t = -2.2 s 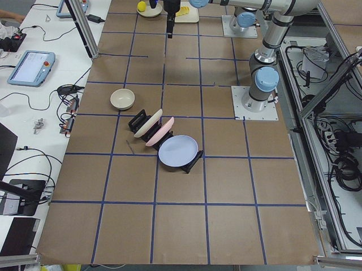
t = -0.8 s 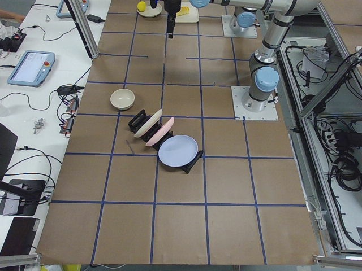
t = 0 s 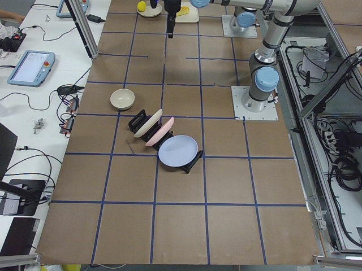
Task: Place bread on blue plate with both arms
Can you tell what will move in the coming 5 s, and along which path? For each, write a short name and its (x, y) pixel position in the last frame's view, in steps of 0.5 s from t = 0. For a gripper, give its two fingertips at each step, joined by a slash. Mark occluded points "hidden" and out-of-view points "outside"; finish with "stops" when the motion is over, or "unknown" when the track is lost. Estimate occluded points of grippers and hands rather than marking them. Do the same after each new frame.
yellow ridged bread: (180, 11) (180, 11) hidden hidden hidden hidden (180, 11) (179, 8) (178, 4) (178, 1) hidden
robot's left gripper: (171, 39)/(173, 28) (170, 41)/(173, 30) (167, 59)/(171, 47) (169, 86)/(173, 70) (171, 124)/(175, 106) (166, 156)/(170, 137) (164, 168)/(168, 150) (166, 169)/(170, 152) (169, 170)/(172, 155) (173, 169)/(174, 160) (173, 166)/(174, 165)
robot's right gripper: outside outside outside outside (186, 2)/outside (185, 7)/(179, 1) (183, 11)/(177, 5) (183, 13)/(178, 8) (181, 10)/(180, 9) (177, 1)/(176, 0) outside

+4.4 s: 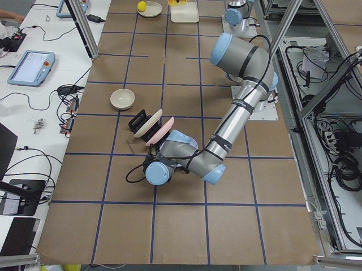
blue plate: (179, 151) (181, 150) (182, 149) (182, 131) (181, 110) (180, 88) (174, 70) (166, 52) (165, 46) (167, 47) (169, 49)
robot's left gripper: (172, 169)/(174, 159) (173, 166)/(174, 164) (174, 165)/(174, 164) (181, 162)/(181, 161) (191, 141)/(191, 139) (171, 105)/(172, 104) (156, 73)/(156, 73) (154, 55)/(155, 54) (159, 50)/(159, 50) (164, 53)/(164, 53) (166, 57)/(166, 56)
robot's right gripper: (179, 3)/(178, 3) outside outside outside outside outside outside outside outside outside (178, 2)/(178, 2)

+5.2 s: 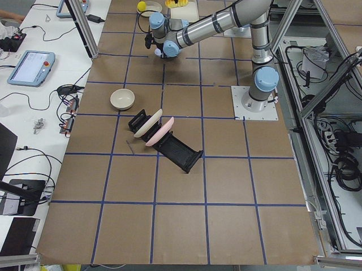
yellow ridged bread: (176, 3) (172, 11) (170, 24) (168, 38) (165, 47) (161, 51) stops
robot's left gripper: (166, 59)/(166, 58) (161, 57)/(161, 53) (159, 52)/(161, 41) (166, 43)/(169, 33) (166, 44)/(168, 34) (167, 45)/(168, 35) (167, 46)/(168, 35) (167, 45)/(169, 35) (166, 44)/(167, 33) stops
robot's right gripper: (178, 4)/(177, 4) (173, 15)/(173, 14) (170, 25)/(170, 24) (167, 40)/(167, 39) (167, 50)/(167, 49) (159, 50)/(160, 44) (158, 39)/(159, 29) (168, 16)/(167, 7) (180, 2)/outside outside outside

